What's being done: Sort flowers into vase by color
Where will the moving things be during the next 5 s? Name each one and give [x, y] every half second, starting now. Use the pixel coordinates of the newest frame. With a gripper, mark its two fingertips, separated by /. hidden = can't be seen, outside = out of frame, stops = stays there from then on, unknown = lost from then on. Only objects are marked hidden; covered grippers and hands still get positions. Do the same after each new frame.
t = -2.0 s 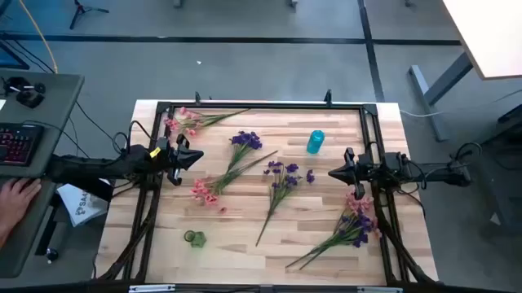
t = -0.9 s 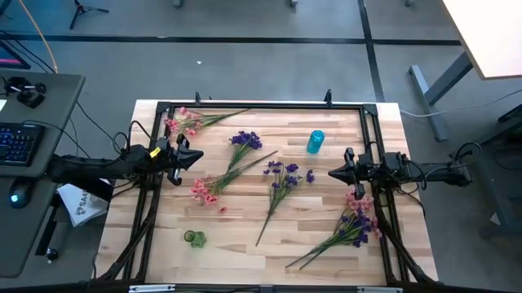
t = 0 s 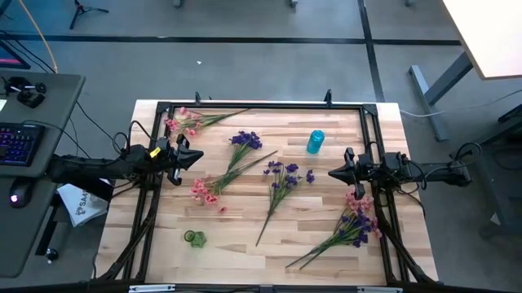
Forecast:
purple flower sprig with loose blooms: [281, 187] [281, 187] [281, 187] [281, 187] [281, 187] [281, 187] [281, 187] [281, 187] [282, 186] [282, 185] [292, 172]
robot's right gripper: [328, 174]/[328, 174] [328, 174]/[328, 174] [328, 174]/[328, 174] [328, 173]/[328, 173] [346, 147]/[346, 147] [287, 175]/[287, 175] [263, 223]/[265, 222] [262, 213]/[276, 213] [266, 205]/[278, 207] [275, 206]/[283, 206] [283, 192]/[283, 192]

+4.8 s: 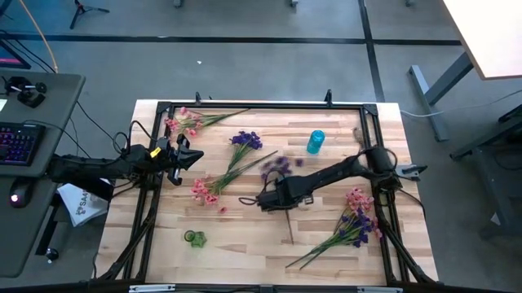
purple flower sprig with loose blooms: [282, 185] [306, 152] [330, 119] [345, 96] [342, 89] [334, 94] [329, 104] [326, 110] stops
robot's left gripper: [204, 154]/[204, 154] [204, 154]/[204, 154] [204, 154]/[204, 154] [204, 154]/[204, 154] [204, 154]/[204, 154] [204, 154]/[204, 154] [204, 154]/[204, 154] [204, 154]/[204, 154] [204, 154]/[204, 154] [194, 146]/[194, 146] [216, 154]/[218, 159]
robot's right gripper: [284, 203]/[285, 203] [290, 163]/[290, 163] [312, 140]/[312, 140] [331, 113]/[331, 113] [325, 112]/[325, 112] [324, 114]/[325, 113] [325, 125]/[335, 116] [337, 148]/[345, 137] [338, 170]/[342, 161] [309, 170]/[314, 163] [293, 173]/[298, 166]

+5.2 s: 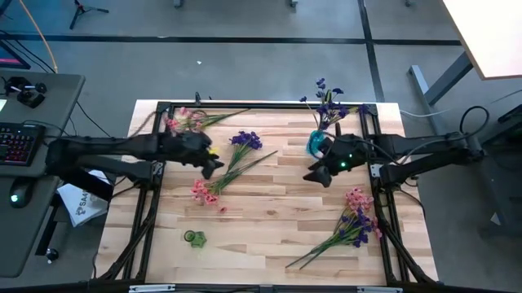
compact purple flower sprig: [241, 149] [241, 149] [247, 132] [252, 115] [262, 101] [288, 100] [308, 98] [316, 94] [319, 95] [320, 96] [323, 99]
robot's left gripper: [218, 159]/[223, 165] [229, 160]/[236, 165] [227, 161]/[234, 167] [235, 159]/[235, 160] [259, 116]/[259, 116] [292, 119]/[292, 119] [319, 115]/[319, 116] [321, 109]/[321, 109] [321, 109]/[321, 109] [321, 109]/[321, 110] [323, 113]/[323, 113]
robot's right gripper: [304, 179]/[309, 170] [322, 180]/[330, 168] [320, 177]/[328, 166] [317, 175]/[326, 165] [318, 149]/[322, 138] [319, 143]/[325, 130] [319, 141]/[326, 128] [319, 140]/[326, 127] [320, 137]/[327, 124] stops

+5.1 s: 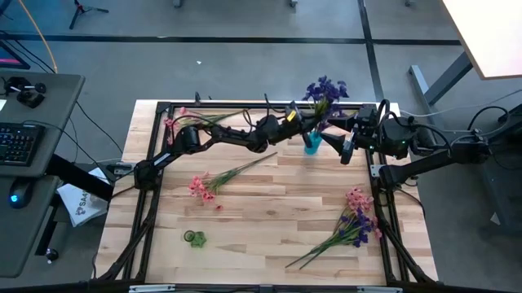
compact purple flower sprig: [324, 100] [324, 101] [321, 116] stops
robot's left gripper: [324, 115]/[324, 116] [324, 116]/[325, 118] [326, 122]/[328, 131] [323, 121]/[323, 130] [300, 122]/[300, 131] [262, 132]/[263, 139] [244, 160]/[246, 169] [222, 156]/[227, 164] [221, 148]/[225, 157] stops
robot's right gripper: [319, 134]/[327, 121] [320, 133]/[327, 119] [320, 133]/[328, 119] [320, 132]/[327, 118] [320, 132]/[328, 117] [325, 134]/[330, 118] [322, 198]/[320, 185] [320, 239]/[331, 238] [299, 263]/[314, 265] [298, 251]/[313, 254] [302, 250]/[318, 251]

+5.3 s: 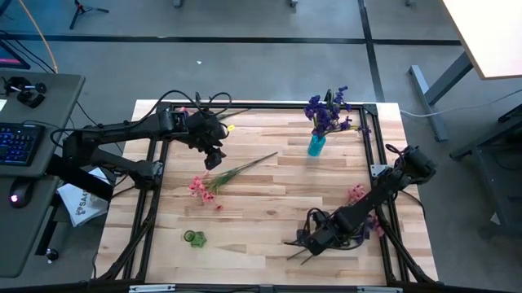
purple flower sprig: [343, 232] [340, 224] [338, 221] [338, 221] [333, 216] [313, 200] [267, 185] [261, 153] [260, 137] stops
robot's left gripper: [221, 146]/[224, 155] [220, 145]/[225, 154] [221, 145]/[225, 153] [226, 148]/[230, 156] [239, 128]/[239, 138] [211, 120]/[209, 136] [211, 150]/[207, 164] [216, 149]/[210, 146] [233, 173]/[233, 165] [242, 172]/[241, 163] [243, 169]/[242, 164]
robot's right gripper: [306, 245]/[322, 246] [298, 232]/[311, 227] [308, 226]/[318, 214] [315, 223]/[321, 210] [315, 208]/[315, 207] [296, 190]/[296, 190] [256, 175]/[256, 175] [245, 158]/[245, 158] [244, 153]/[244, 153] [243, 151]/[243, 151] [243, 155]/[243, 155]

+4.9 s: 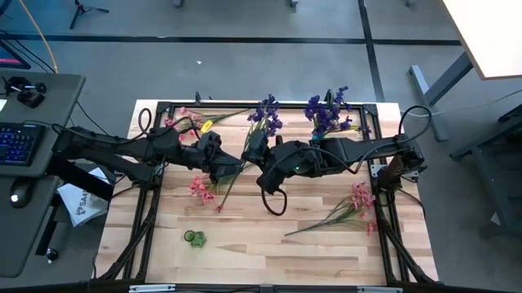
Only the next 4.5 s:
purple flower sprig: [257, 134] [256, 134] [256, 132] [256, 131] [248, 122] [215, 92] [209, 87] [230, 107] [249, 120] [267, 124]
robot's left gripper: [243, 170]/[242, 163] [242, 169]/[242, 169] [243, 168]/[242, 164] [246, 170]/[246, 168] [242, 163]/[242, 163] [213, 128]/[213, 128] [237, 142]/[237, 142] [242, 156]/[242, 156] [262, 159]/[262, 159] [271, 162]/[271, 162]
robot's right gripper: [243, 156]/[243, 156] [243, 155]/[243, 155] [242, 153]/[242, 152] [242, 153]/[242, 153] [242, 150]/[240, 146] [274, 138]/[278, 122] [306, 174]/[311, 162] [271, 167]/[273, 158] [258, 159]/[262, 146] [257, 157]/[261, 146]

